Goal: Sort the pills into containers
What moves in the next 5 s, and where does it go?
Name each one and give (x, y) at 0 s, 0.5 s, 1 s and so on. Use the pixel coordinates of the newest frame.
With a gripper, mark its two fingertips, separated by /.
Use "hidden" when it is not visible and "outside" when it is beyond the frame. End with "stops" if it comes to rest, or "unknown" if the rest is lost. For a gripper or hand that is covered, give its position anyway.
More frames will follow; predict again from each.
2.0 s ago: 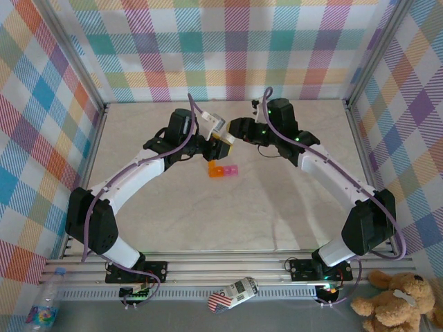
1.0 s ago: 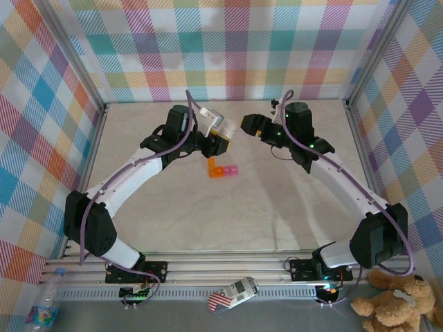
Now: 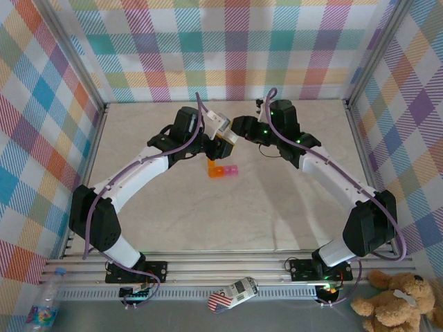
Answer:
robot's right gripper: (231, 124)/(238, 127) (236, 125)/(240, 126) (244, 117)/(255, 123) (232, 125)/(243, 131) (231, 125)/(239, 129) (234, 127)/(239, 128) (240, 121)/(251, 126) (233, 123)/(244, 130) (233, 126)/(239, 130) (233, 126)/(237, 127) (237, 122)/(248, 127)

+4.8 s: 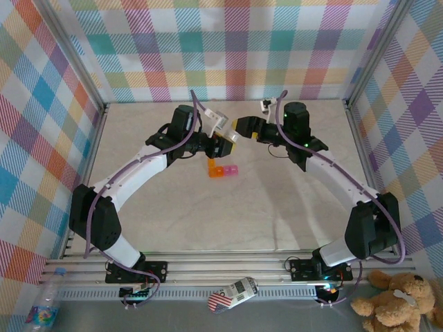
white pill bottle: (229, 139) (229, 139) (229, 139) (229, 140) (225, 142) (215, 147) (207, 153) (203, 157) (205, 161) (206, 166) (207, 170)
white bottle cap: (237, 131) (237, 130) (237, 131) (243, 129) (254, 135) (260, 160) (264, 175) stops
robot's left gripper: (227, 141)/(233, 145) (226, 142)/(233, 148) (226, 141)/(233, 147) (229, 144)/(235, 149) (224, 146)/(230, 151) (210, 153)/(218, 157) (204, 157)/(212, 160) (199, 163)/(208, 166) (198, 171)/(207, 174) (200, 173)/(208, 177) (200, 177)/(208, 180)
robot's right gripper: (234, 124)/(243, 127) (232, 122)/(243, 128) (231, 127)/(238, 131) (240, 124)/(243, 125) (252, 129)/(258, 131) (260, 165)/(268, 167) (258, 172)/(271, 175) (254, 165)/(276, 170) (250, 160)/(273, 165) (233, 154)/(253, 156) (228, 160)/(248, 161)

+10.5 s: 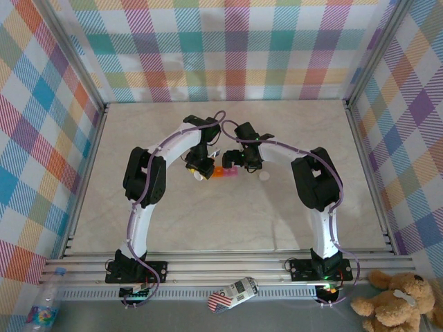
white pill bottle: (204, 172) (204, 172) (204, 172) (204, 172) (204, 172) (204, 171) (206, 164) (209, 157) (213, 152) (215, 149) (215, 148)
robot's left gripper: (197, 174)/(205, 178) (198, 172)/(206, 177) (197, 175)/(205, 179) (197, 174)/(205, 179) (198, 174)/(205, 179) (196, 174)/(204, 179) (197, 171)/(205, 174) (206, 157)/(213, 160) (212, 152)/(219, 155) stops
robot's right gripper: (227, 165)/(248, 166) (227, 165)/(247, 166) (227, 165)/(247, 165) (227, 165)/(247, 166) (227, 165)/(248, 166) (227, 164)/(248, 166) (231, 157)/(252, 161) (227, 142)/(241, 152) (221, 133)/(230, 141) (213, 139)/(221, 144) (211, 140)/(215, 143)

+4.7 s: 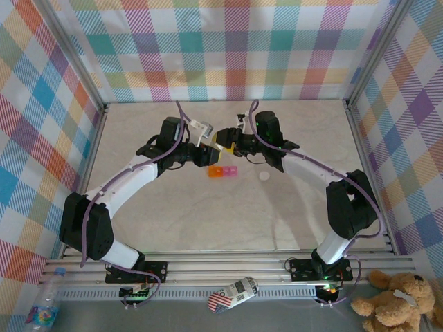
white pill bottle: (215, 149) (215, 148) (215, 147) (216, 145) (218, 143) (218, 142) (217, 141) (217, 140) (217, 138) (213, 151) (209, 164)
robot's left gripper: (213, 151)/(220, 154) (212, 150)/(219, 153) (211, 148)/(218, 151) (208, 143)/(217, 147) (208, 142)/(218, 146) (210, 144)/(220, 146) (212, 142)/(220, 145) (216, 143)/(219, 144) (212, 145)/(217, 147) (203, 159)/(209, 160) (199, 173)/(206, 174)
robot's right gripper: (212, 140)/(219, 145) (211, 139)/(215, 142) (213, 137)/(217, 140) (215, 133)/(218, 137) (216, 132)/(219, 136) (215, 131)/(219, 135) (215, 130)/(219, 134) (216, 130)/(220, 134) (235, 120)/(243, 129) (238, 145)/(252, 149) (229, 165)/(244, 166)

